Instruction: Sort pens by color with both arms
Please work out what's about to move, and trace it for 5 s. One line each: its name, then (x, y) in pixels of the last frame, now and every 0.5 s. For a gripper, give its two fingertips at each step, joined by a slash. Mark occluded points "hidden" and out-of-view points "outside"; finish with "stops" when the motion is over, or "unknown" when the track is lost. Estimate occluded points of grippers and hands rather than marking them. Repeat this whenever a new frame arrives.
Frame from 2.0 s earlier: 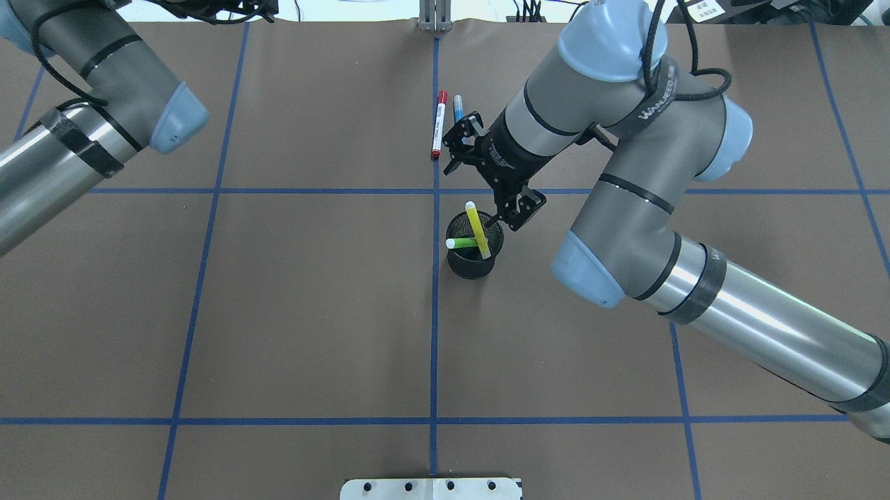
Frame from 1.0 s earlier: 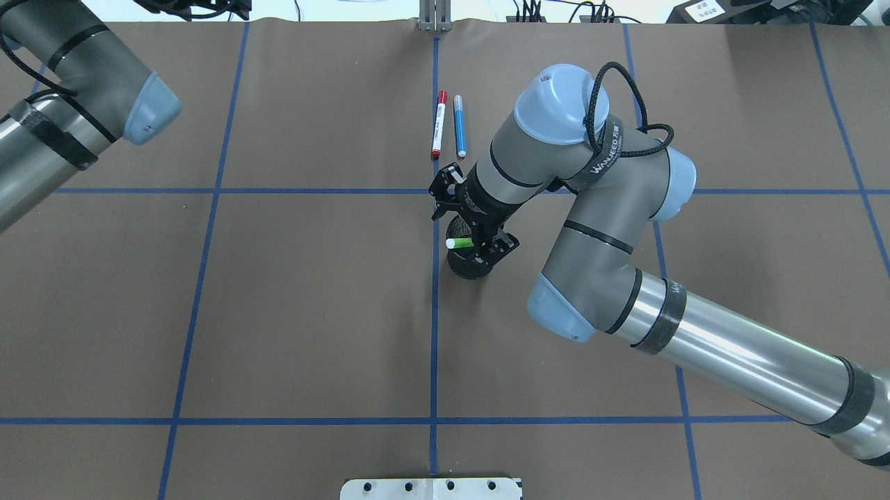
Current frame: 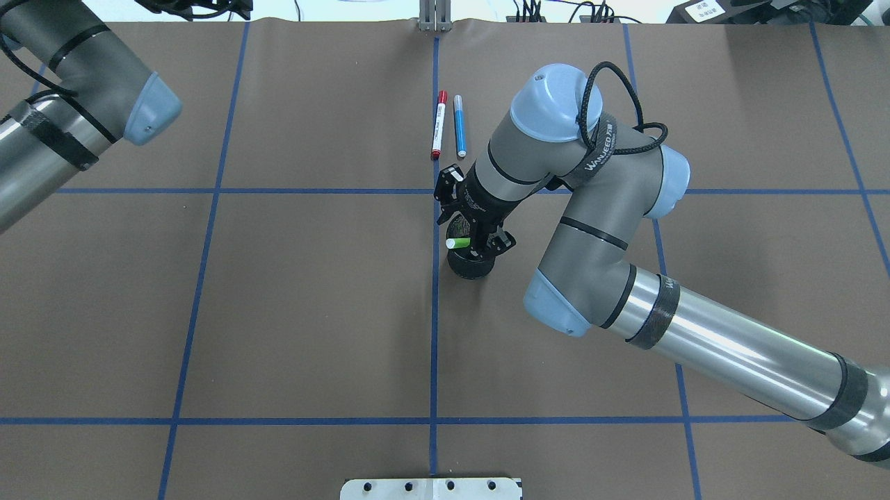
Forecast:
green marker: (467, 243) (466, 242) (461, 233) (452, 225) (428, 216) (386, 191) (406, 148) hidden hidden hidden hidden
yellow marker: hidden (478, 242) (477, 240) hidden (467, 226) (465, 217) (469, 223) hidden hidden hidden hidden
black mesh pen cup: (473, 244) (473, 244) (472, 243) (466, 231) (463, 228) (468, 223) (472, 222) (473, 222) (473, 222) hidden hidden
robot's left gripper: (195, 14)/(248, 14) (195, 14)/(248, 14) (195, 14)/(248, 14) (194, 15)/(247, 14) (194, 15)/(247, 15) (193, 15)/(246, 15) (194, 13)/(247, 13) (193, 13)/(247, 13) (186, 11)/(239, 11) (178, 16)/(231, 16) (175, 21)/(228, 20)
robot's right gripper: (445, 225)/(463, 249) (441, 224)/(459, 248) (443, 230)/(452, 243) (438, 229)/(443, 238) (409, 219)/(414, 229) (373, 200)/(378, 211) (392, 154)/(397, 165) (401, 114)/(408, 125) (399, 84)/(409, 91) (405, 103)/(415, 106) (415, 121)/(424, 122)

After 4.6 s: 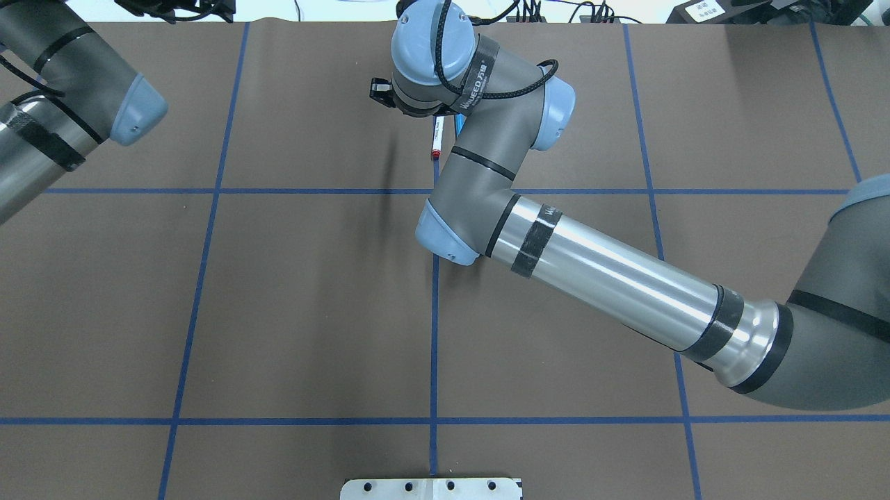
robot's left gripper: (177, 17)/(230, 17) (175, 21)/(228, 21) (176, 24)/(229, 24) (174, 27)/(227, 27) (175, 27)/(228, 27) (187, 18)/(239, 17) (236, 37)/(288, 30) (332, 97)/(392, 88) (438, 154)/(499, 158) (454, 185)/(508, 197) (441, 198)/(490, 210)
robot's right gripper: (409, 107)/(419, 109) (414, 127)/(424, 128) (414, 133)/(423, 132) (410, 128)/(419, 127) (405, 125)/(425, 123) (380, 92)/(430, 91) (430, 36)/(483, 35) (554, 10)/(607, 5) (655, 13)/(705, 11) (674, 25)/(723, 23) (665, 30)/(714, 28)

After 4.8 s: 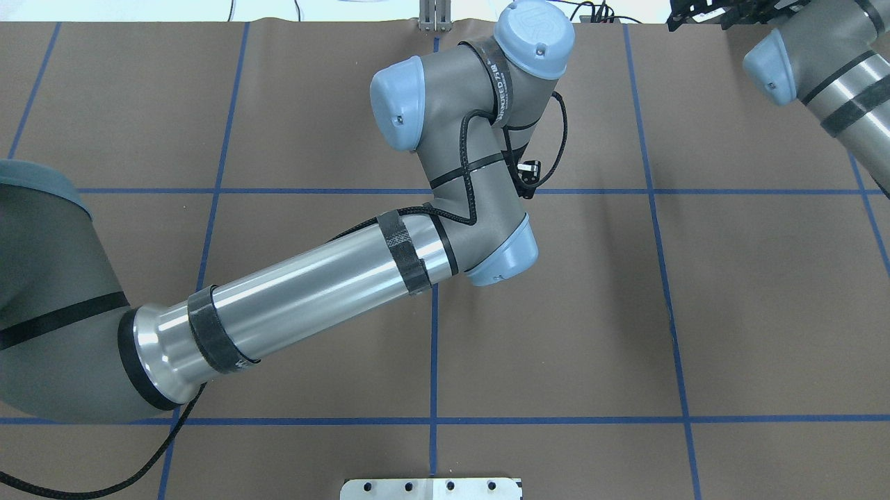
robot's left gripper: (446, 194)/(498, 206) (436, 203)/(482, 214) (444, 215)/(490, 224) (447, 220)/(483, 227) (447, 222)/(477, 228) (448, 225)/(469, 228) (453, 226)/(463, 227) (448, 228)/(458, 229) (450, 225)/(461, 227) (452, 213)/(463, 214) (446, 209)/(458, 211)
robot's right gripper: (669, 28)/(718, 26) (661, 31)/(710, 28) (657, 33)/(707, 30) (657, 35)/(706, 31) (656, 36)/(705, 33) stops

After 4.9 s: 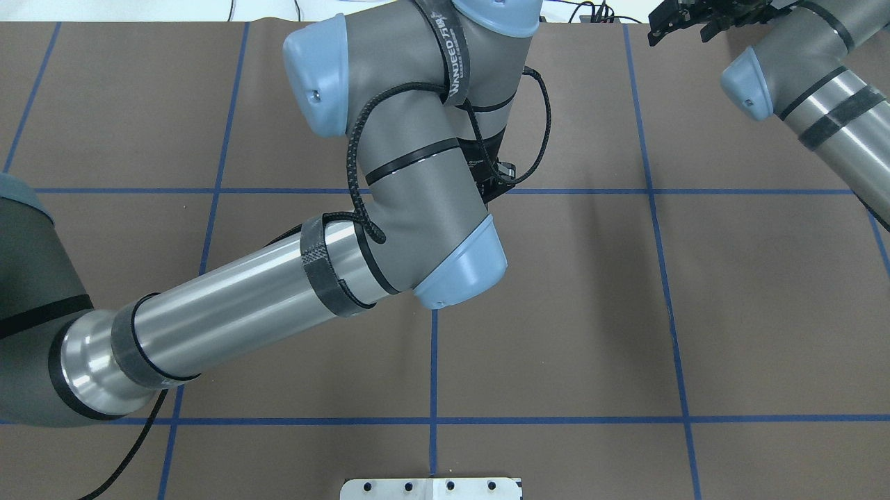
robot's left gripper: (446, 210)/(458, 211) (431, 174)/(443, 175) (375, 113)/(386, 115) (362, 94)/(372, 94) (377, 111)/(386, 111) (383, 113)/(394, 113) (362, 105)/(410, 105) (262, 52)/(315, 57) (111, 2)/(172, 5) (63, 14)/(124, 15) (16, 48)/(77, 47)
robot's right gripper: (652, 41)/(701, 37) (653, 40)/(702, 36) (653, 38)/(702, 35) (654, 38)/(703, 33) (654, 37)/(703, 33) (654, 36)/(703, 32) (657, 39)/(707, 35) (696, 48)/(748, 47) (748, 37)/(800, 31) (774, 30)/(829, 22) (829, 36)/(885, 26)

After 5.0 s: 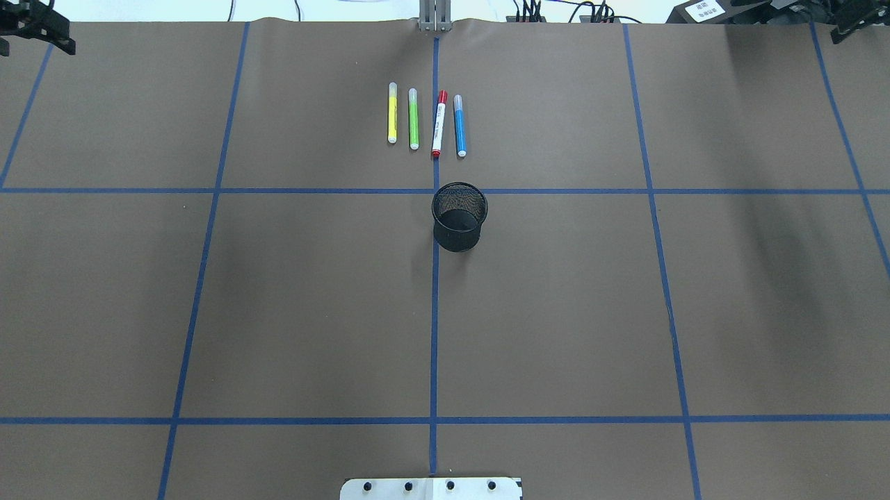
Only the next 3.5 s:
robot's left gripper: (8, 52)/(69, 52) outside outside outside outside outside outside outside
robot's right gripper: (838, 39)/outside outside outside outside outside outside stops

